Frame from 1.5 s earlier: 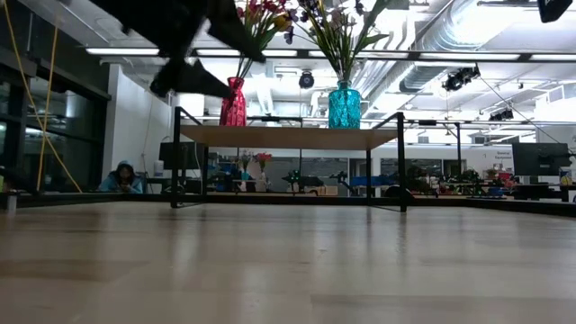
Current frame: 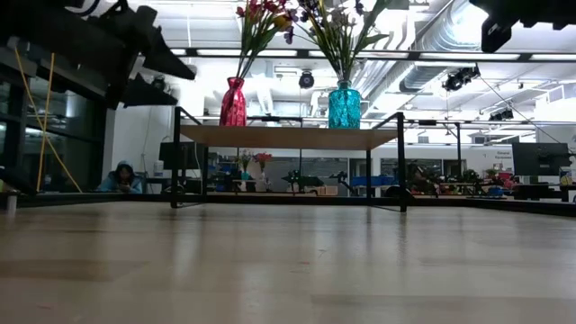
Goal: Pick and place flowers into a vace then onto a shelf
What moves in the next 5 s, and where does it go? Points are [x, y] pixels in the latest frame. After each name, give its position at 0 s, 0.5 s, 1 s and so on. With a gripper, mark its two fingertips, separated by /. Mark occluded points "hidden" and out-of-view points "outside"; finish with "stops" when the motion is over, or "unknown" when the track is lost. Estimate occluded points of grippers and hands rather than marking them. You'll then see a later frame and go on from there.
robot's left gripper: [183, 104]/[200, 79] [178, 126]/[194, 101] [169, 141]/[186, 120] [163, 142]/[183, 124] [163, 148]/[188, 133] [169, 138]/[194, 123] [155, 132]/[180, 118] [154, 138]/[179, 127] [165, 146]/[184, 130] [166, 127]/[182, 102] [157, 133]/[169, 106]
robot's right gripper: outside [466, 10]/[465, 10] [448, 42]/[448, 42] [439, 62]/[438, 62] [428, 78]/[428, 78] [427, 68]/[427, 68] [427, 64]/[427, 64] [427, 68]/[427, 68] [427, 68]/[427, 68] [440, 43]/[440, 44] [454, 25]/[454, 25]

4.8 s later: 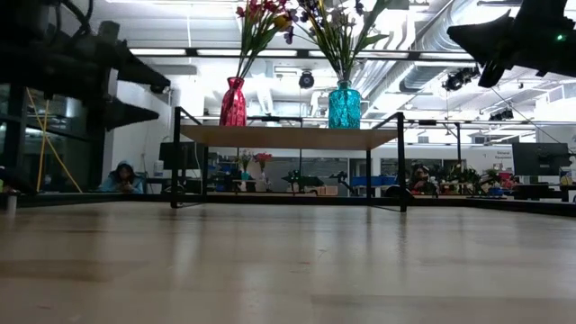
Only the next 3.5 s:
robot's left gripper: [164, 118]/[176, 86] [155, 127]/[166, 98] [153, 111]/[161, 76] stops

